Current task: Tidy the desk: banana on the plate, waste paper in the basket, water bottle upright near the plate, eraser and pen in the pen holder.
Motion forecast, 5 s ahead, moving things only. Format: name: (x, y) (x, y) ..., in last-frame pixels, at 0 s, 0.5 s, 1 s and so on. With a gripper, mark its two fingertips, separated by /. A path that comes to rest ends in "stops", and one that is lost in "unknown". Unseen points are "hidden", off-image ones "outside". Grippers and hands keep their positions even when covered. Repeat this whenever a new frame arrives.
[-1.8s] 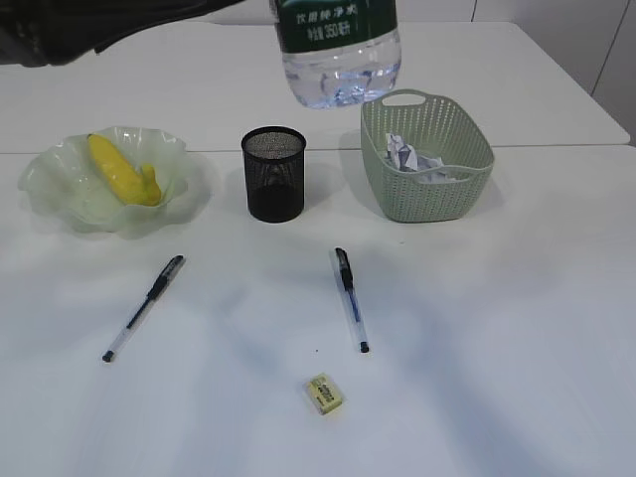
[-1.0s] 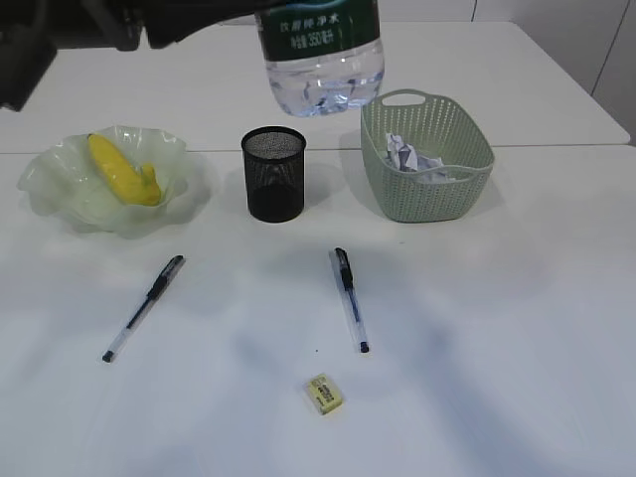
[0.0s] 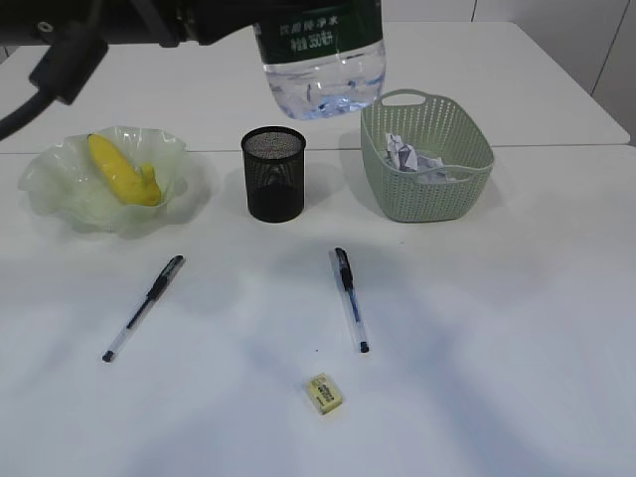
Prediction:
clear water bottle with green label: (318, 10) (317, 11) (315, 16) (288, 19) (230, 20) (124, 27) (50, 44) (46, 81) (41, 118) (41, 148) (53, 164)
robot's left gripper: outside outside outside outside outside outside (75, 55)/(84, 66) (76, 91)/(90, 107) (42, 123)/(56, 137) (63, 170)/(76, 183) (96, 206)/(107, 219)

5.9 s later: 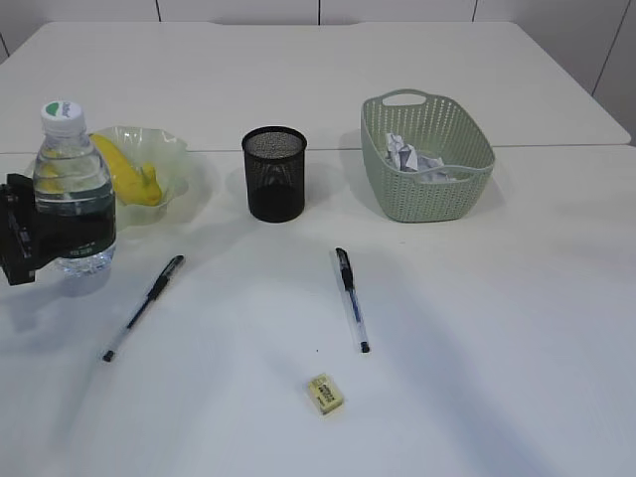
clear water bottle with green label: (75, 191) (86, 227) (89, 239) (88, 239) (78, 239) (69, 239) (58, 243) (50, 247) stops
robot's left gripper: (96, 203)/(107, 224) (105, 232)/(116, 253) (110, 248)/(120, 268) (108, 247)/(119, 268) (85, 244)/(98, 265) (86, 247)/(99, 271) (81, 251)/(99, 281) (85, 244)/(103, 273) (84, 233)/(101, 262) (74, 206)/(93, 239) (66, 184)/(87, 215)

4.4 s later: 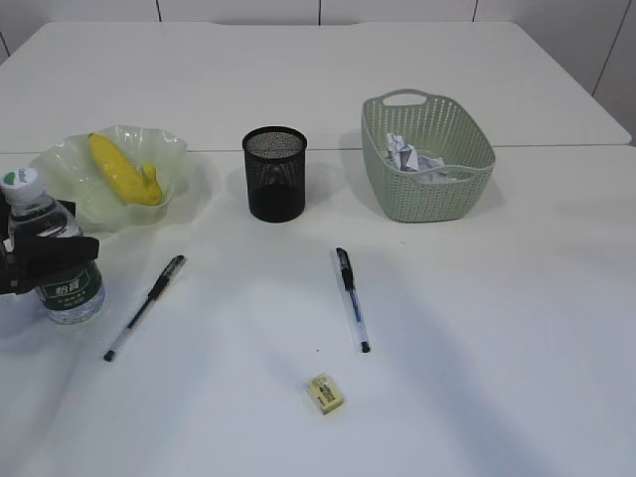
robot's left gripper: (78, 215)/(96, 247) (68, 190)/(89, 222) (57, 161)/(80, 195) (26, 93)/(54, 132) outside/(12, 60) (25, 120)/(49, 147) outside outside outside outside outside
robot's right gripper: outside outside outside outside outside outside outside (403, 42)/(452, 27) (348, 237)/(397, 205) (337, 365)/(382, 331) (304, 372)/(347, 340)

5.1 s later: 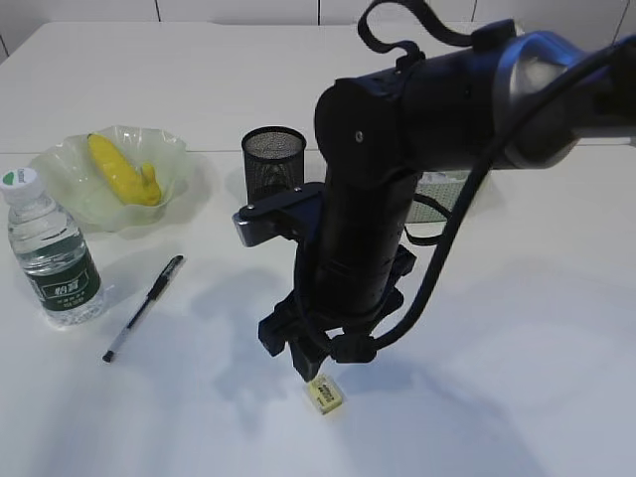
small yellow eraser: (324, 394) (324, 394) (324, 394) (324, 394) (324, 394) (324, 394) (324, 395) (324, 391) (316, 350) (307, 301) hidden
robot's right gripper: (306, 374)/(347, 345) (297, 397)/(339, 374) (294, 400)/(337, 380) (295, 397)/(337, 376) (293, 396)/(334, 374) (299, 408)/(339, 385) (310, 405)/(328, 395) (311, 404)/(323, 397) (308, 365)/(319, 358) (288, 249)/(299, 243) (296, 146)/(307, 142)

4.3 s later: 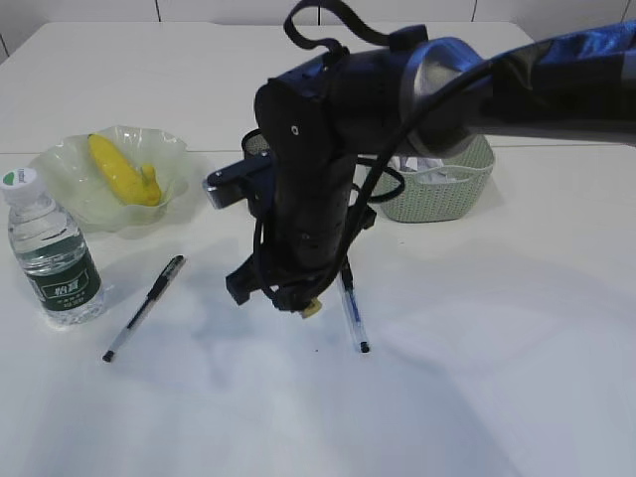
small yellow eraser: (307, 301) hidden hidden hidden hidden hidden hidden hidden hidden (282, 200) (282, 200)
robot's right gripper: (293, 303)/(304, 296) (297, 183)/(308, 178) (283, 115)/(294, 111) (285, 121)/(295, 117) (283, 118)/(293, 115) (277, 122)/(286, 119) (275, 118)/(284, 115) (272, 122)/(287, 118) (270, 124)/(289, 118) (278, 138)/(297, 132) (312, 127)/(334, 120)

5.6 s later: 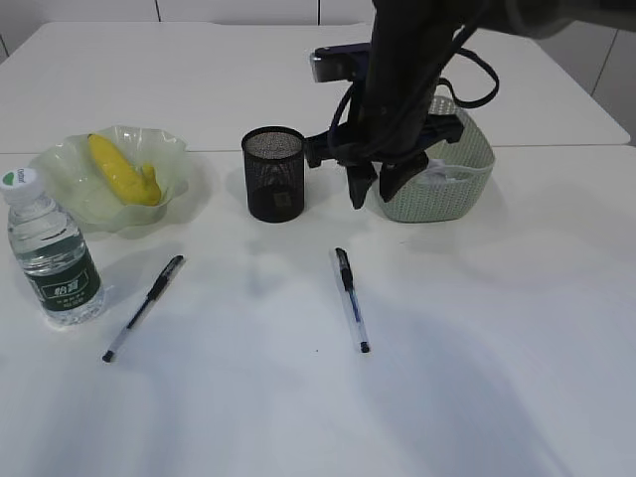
clear pen with black cap: (352, 300) (352, 300) (352, 300) (352, 300) (352, 300) (352, 300) (352, 300) (352, 300) (351, 295) (345, 256) (330, 183)
robot's right gripper: (357, 200)/(382, 195) (349, 255)/(372, 250) (339, 277)/(362, 273) (335, 280)/(358, 277) (336, 290)/(359, 287) (336, 288)/(359, 285) (336, 288)/(359, 285) (338, 294)/(360, 291) (347, 293)/(351, 292) (345, 244)/(349, 244) (320, 166)/(323, 165)

